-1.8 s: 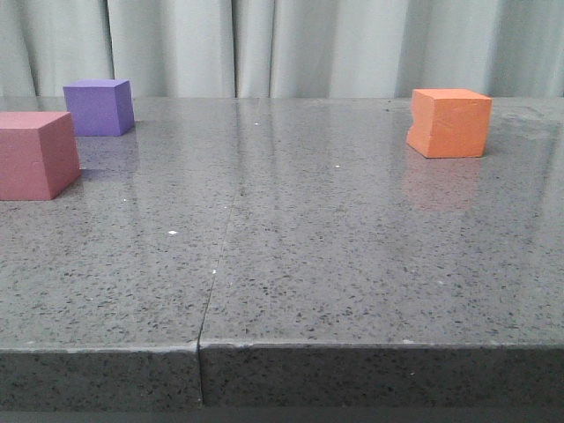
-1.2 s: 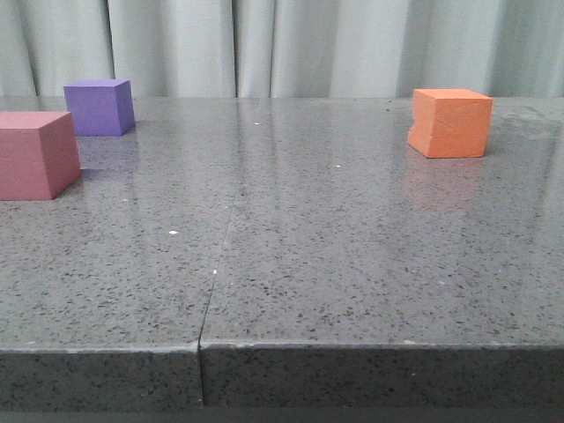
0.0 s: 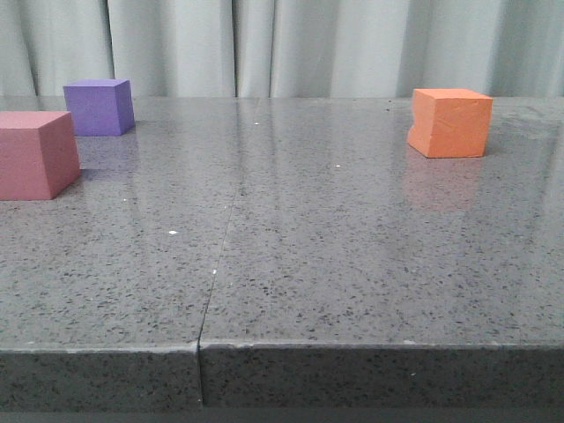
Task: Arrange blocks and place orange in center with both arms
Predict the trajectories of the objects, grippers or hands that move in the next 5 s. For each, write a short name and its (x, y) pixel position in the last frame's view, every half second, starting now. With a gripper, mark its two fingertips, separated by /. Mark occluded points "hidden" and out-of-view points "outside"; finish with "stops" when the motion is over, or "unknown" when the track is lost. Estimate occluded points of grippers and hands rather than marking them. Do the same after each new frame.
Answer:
orange block: (449, 123) (449, 123) (449, 123) (449, 123) (449, 123) (405, 87) (296, 93) (293, 129) (288, 132) stops
right gripper: outside outside (415, 75)/(497, 75) (413, 118)/(493, 115) (421, 127)/(490, 115) (373, 87)/(444, 77) (262, 92)/(332, 93) (260, 128)/(328, 127) (253, 98)/(334, 109) (303, 60)/(360, 70) (401, 24)/(412, 27)

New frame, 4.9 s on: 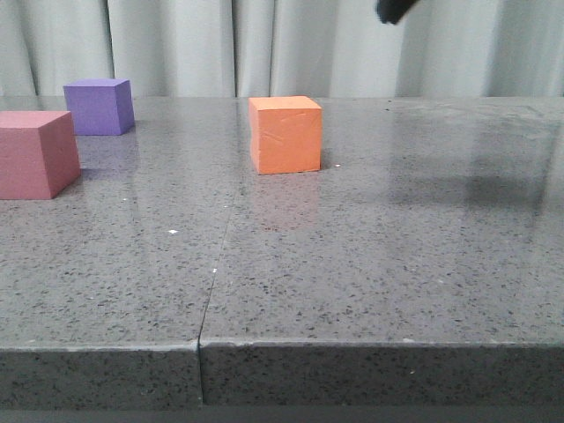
left gripper: outside outside outside outside outside outside outside (263, 26)/(273, 15) (283, 78)/(293, 66) (291, 127)/(288, 112) (288, 143)/(284, 125)
right gripper: (383, 21)/(394, 24) (509, 39)/(521, 49) outside outside outside outside outside outside outside outside outside

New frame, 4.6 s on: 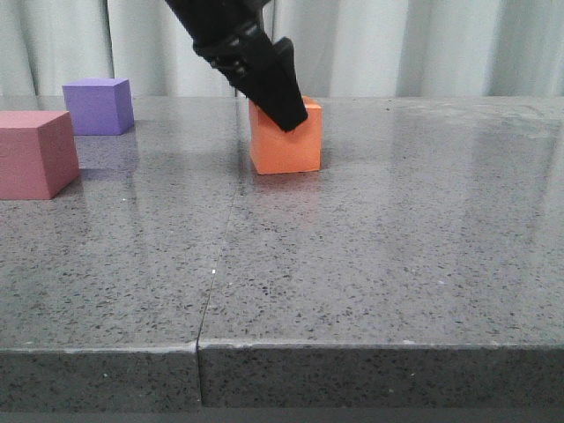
orange block: (285, 134) (285, 134) (285, 95) (247, 68) (149, 59) (52, 49) (61, 97) (62, 123) (67, 124) stops
left gripper: (292, 131)/(287, 116) (287, 145)/(284, 126) (288, 102)/(283, 86) (254, 72)/(235, 58) (168, 61)/(119, 47) (81, 50)/(3, 37) (88, 97)/(18, 88) (89, 121)/(21, 111) (102, 120)/(22, 113) outside outside

